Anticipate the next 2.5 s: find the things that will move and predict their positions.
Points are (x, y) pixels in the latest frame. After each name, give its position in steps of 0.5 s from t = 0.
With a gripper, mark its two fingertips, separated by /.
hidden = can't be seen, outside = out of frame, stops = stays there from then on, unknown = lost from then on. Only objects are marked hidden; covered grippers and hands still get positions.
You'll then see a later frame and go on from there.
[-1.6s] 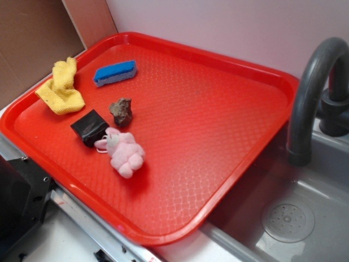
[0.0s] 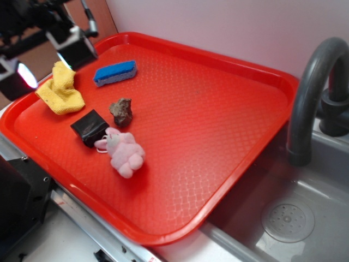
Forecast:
pink plush bunny: (123, 151) (123, 151) (123, 151) (122, 152) (116, 156) (75, 105)
robot's right gripper: (31, 97)/(78, 73) (75, 125)/(116, 98) (99, 154)/(140, 131) (102, 171)/(141, 151) (106, 165)/(133, 150) (68, 102)/(96, 93)

